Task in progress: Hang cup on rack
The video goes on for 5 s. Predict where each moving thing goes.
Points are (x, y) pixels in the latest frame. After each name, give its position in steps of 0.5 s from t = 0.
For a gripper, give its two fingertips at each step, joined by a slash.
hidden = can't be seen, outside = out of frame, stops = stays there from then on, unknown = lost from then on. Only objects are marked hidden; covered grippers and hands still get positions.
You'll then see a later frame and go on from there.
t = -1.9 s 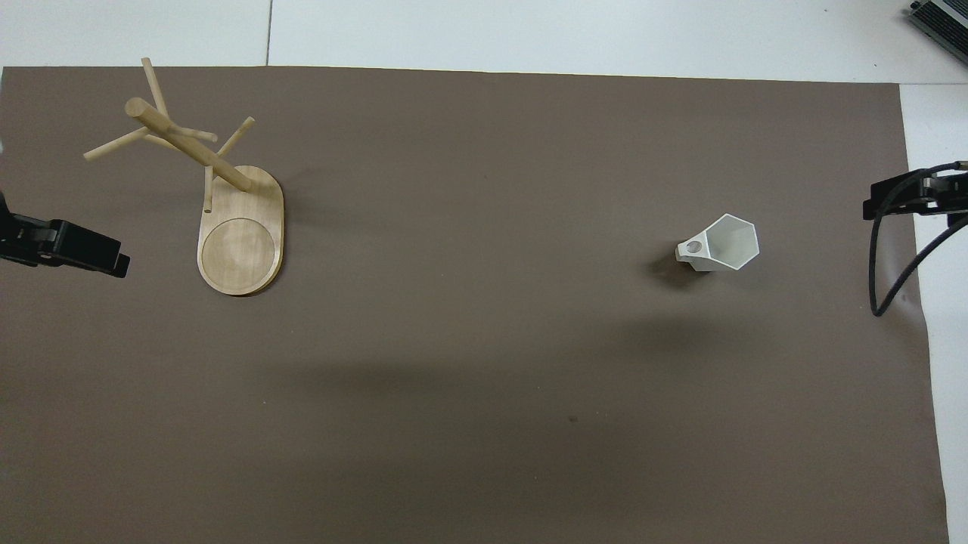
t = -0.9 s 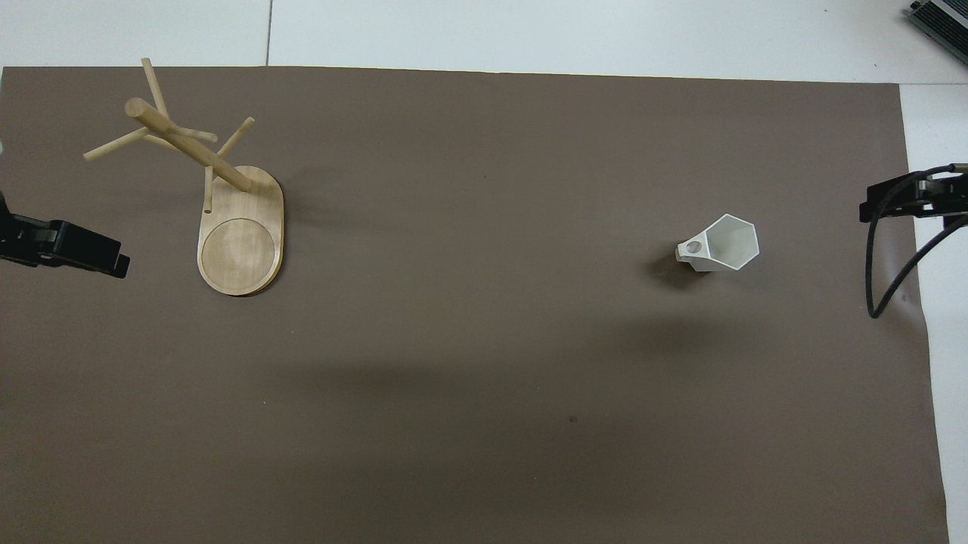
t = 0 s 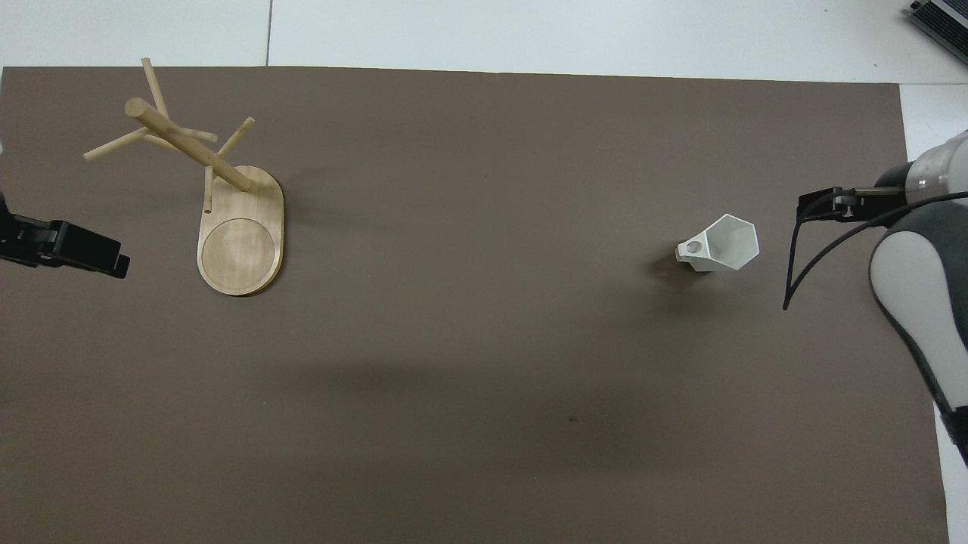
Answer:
white faceted cup: (720, 245) (720, 245) (720, 245) (721, 243) (727, 232) (719, 217) (630, 199) (477, 200) (343, 222) (322, 228) (316, 230)
robot's left gripper: (117, 266)/(33, 256) (117, 266)/(33, 256) (117, 266)/(34, 256) (117, 266)/(34, 256) (117, 266)/(34, 256) (117, 266)/(34, 256) (117, 266)/(34, 256) (118, 263)/(35, 254) (140, 241)/(62, 217) (164, 256)/(98, 213) (164, 284)/(93, 254)
robot's right gripper: (866, 218)/(799, 215) (795, 231)/(738, 229) (781, 243)/(728, 242) (758, 246)/(741, 246) (749, 249)/(747, 249) (765, 222)/(763, 222) (674, 205)/(672, 205) (509, 205)/(507, 204) (371, 238)/(368, 237) (357, 243)/(355, 242) (357, 243)/(355, 242)

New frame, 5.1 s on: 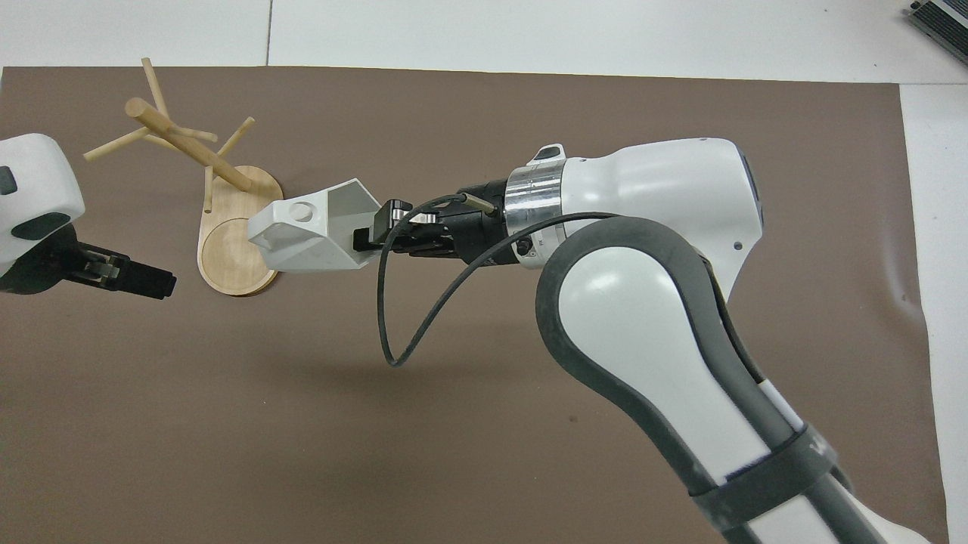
white faceted cup: (316, 230) (313, 228) (313, 228) (313, 229) (311, 231) (308, 230) (308, 229) (309, 229) (307, 230) (304, 228) (283, 196)
robot's left gripper: (164, 284)/(89, 263) (182, 268)/(104, 282) (199, 232)/(141, 290) (216, 205)/(189, 285) (220, 188)/(225, 267) (243, 192)/(253, 266) (281, 206)/(287, 282) (286, 208)/(291, 284) (289, 217)/(293, 274) (285, 214)/(290, 272) (252, 189)/(266, 244)
robot's right gripper: (357, 243)/(355, 242) (355, 242)/(353, 242) (355, 242)/(353, 242) (355, 243)/(353, 242) (352, 244)/(349, 243) (350, 244)/(348, 243) (351, 242)/(349, 242) (354, 243)/(351, 242) (350, 246)/(348, 245) (348, 243)/(345, 242) (364, 232)/(335, 218)

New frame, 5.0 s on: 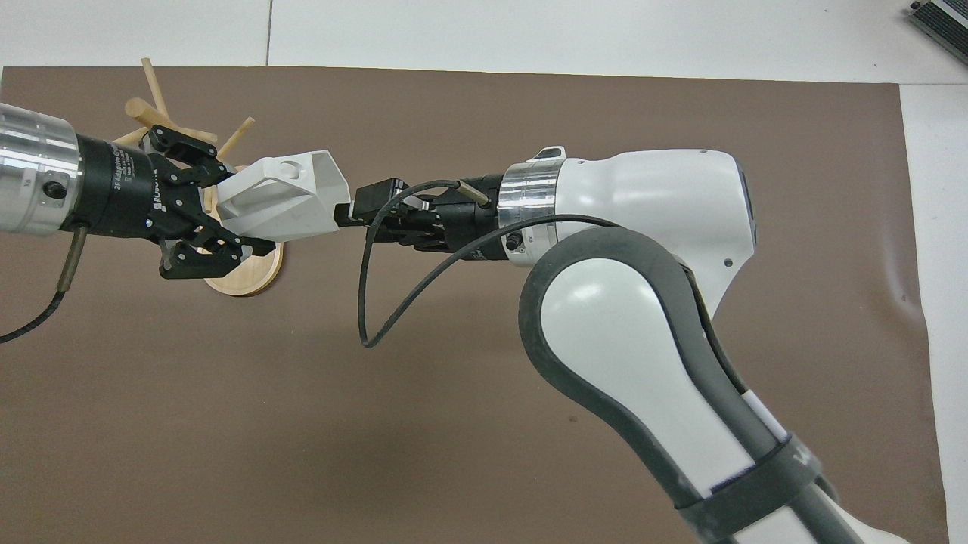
white faceted cup: (283, 196) (274, 177) (269, 182) (256, 185) (247, 179) (244, 173) (242, 171) (226, 168) (233, 163) (251, 156) (245, 151)
robot's left gripper: (252, 189)/(266, 244) (240, 178)/(261, 226) (236, 191)/(263, 233) (224, 197)/(257, 231) (217, 195)/(254, 220) (217, 192)/(255, 212) (217, 195)/(255, 211) (207, 197)/(246, 205) (211, 193)/(249, 200) (230, 188)/(269, 196) (226, 186)/(265, 191)
robot's right gripper: (364, 232)/(335, 218) (389, 237)/(337, 217) (470, 205)/(409, 196) (648, 165)/(587, 167) (810, 166)/(750, 181) (937, 182)/(862, 199) (966, 220)/(884, 230) (966, 233)/(885, 239) (966, 240)/(885, 242) stops

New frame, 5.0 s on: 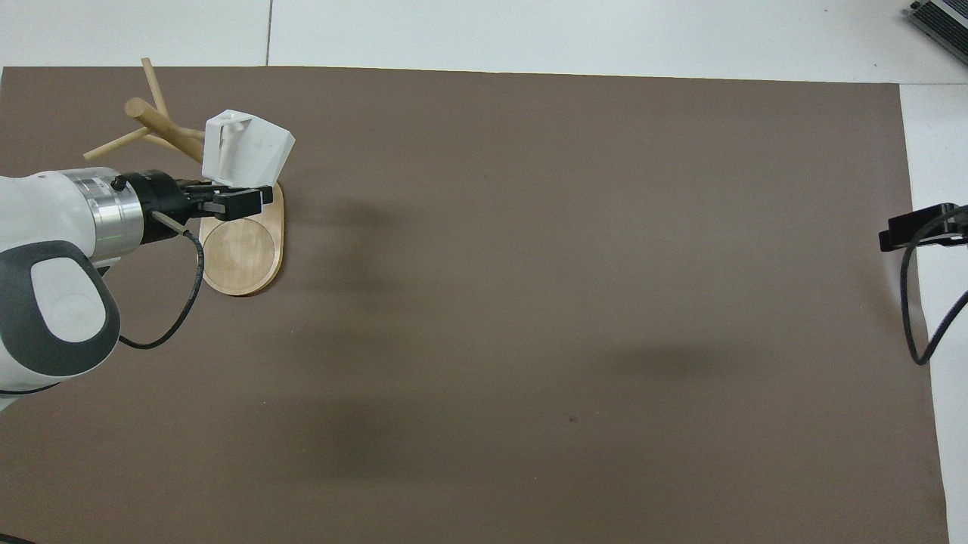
white faceted cup: (245, 151) (227, 150) (217, 137) (215, 142) stops
robot's left gripper: (226, 186)/(265, 191) (208, 186)/(247, 188) (182, 194)/(232, 197) (160, 200)/(214, 230) (160, 194)/(188, 262) (173, 196)/(157, 271) (160, 186)/(119, 249) (140, 179)/(70, 213) (104, 234)/(16, 232) (104, 268)/(12, 257) (104, 266)/(15, 257)

